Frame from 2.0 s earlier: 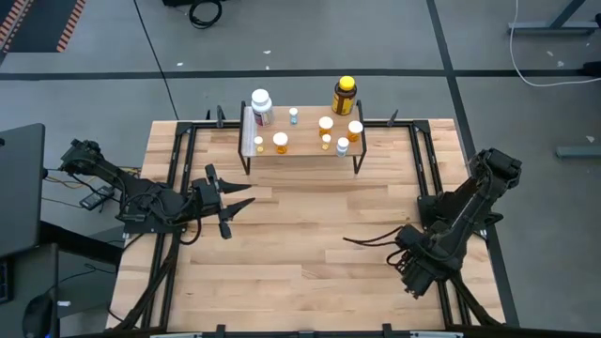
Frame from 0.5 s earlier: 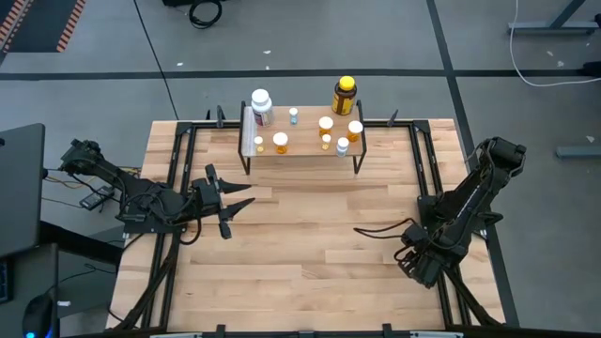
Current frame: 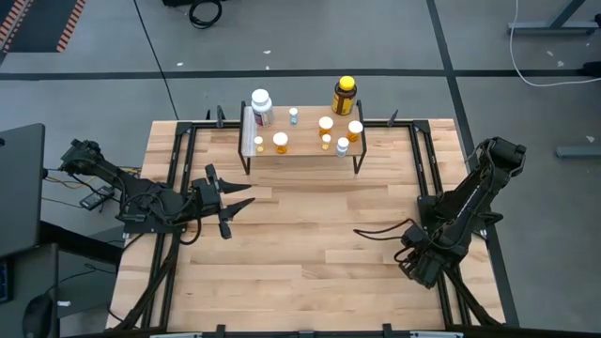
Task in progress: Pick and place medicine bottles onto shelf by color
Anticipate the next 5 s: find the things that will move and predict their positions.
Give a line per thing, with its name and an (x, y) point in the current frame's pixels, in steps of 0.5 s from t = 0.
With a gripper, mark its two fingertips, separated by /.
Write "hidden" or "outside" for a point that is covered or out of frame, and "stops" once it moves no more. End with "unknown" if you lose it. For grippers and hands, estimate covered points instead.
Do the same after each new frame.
robot's right gripper: (417, 261)/(423, 255) (410, 262)/(416, 257) (377, 247)/(382, 242) (342, 228)/(347, 223) (317, 198)/(321, 191) (302, 161)/(306, 154) (304, 144)/(307, 137) (304, 141)/(308, 134) (304, 140)/(307, 133) (307, 146)/(310, 140) (310, 148)/(313, 141)

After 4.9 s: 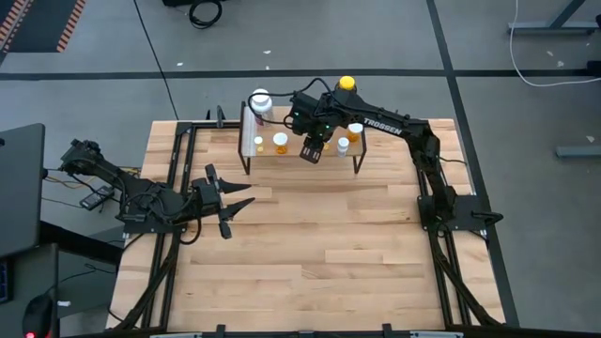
robot's left gripper: (252, 186)/(255, 198) (252, 186)/(255, 198) (252, 186)/(255, 198) (252, 186)/(255, 198) (252, 186)/(255, 198) (252, 186)/(255, 198) (253, 189)/(256, 201) (253, 189)/(256, 201) (253, 190)/(256, 201) (261, 199)/(263, 208) (244, 203)/(244, 203)
robot's right gripper: (310, 148)/(313, 141) (311, 148)/(314, 141) (308, 146)/(312, 138) (303, 143)/(307, 135) (296, 137)/(300, 128) (326, 151)/(332, 143) (334, 169)/(339, 161) (340, 164)/(345, 156) (336, 178)/(341, 170) (323, 174)/(327, 164) (341, 189)/(343, 185)

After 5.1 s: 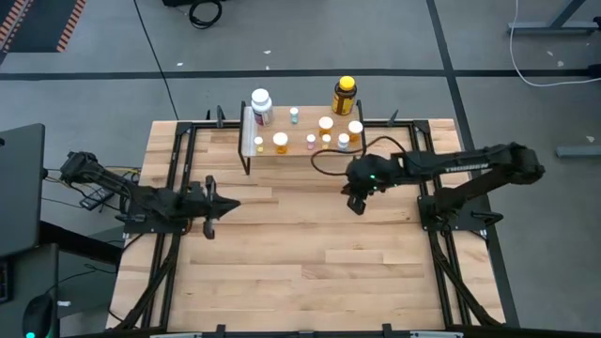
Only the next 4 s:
robot's left gripper: (241, 203)/(241, 203) (234, 209)/(234, 210) (234, 211)/(234, 212) (235, 207)/(235, 208) (227, 194)/(227, 194) (229, 195)/(229, 195) stops
robot's right gripper: (342, 192)/(343, 188) (345, 204)/(345, 203) (352, 202)/(352, 201) (352, 196)/(352, 196) (363, 194)/(363, 193) (367, 175)/(367, 175) stops

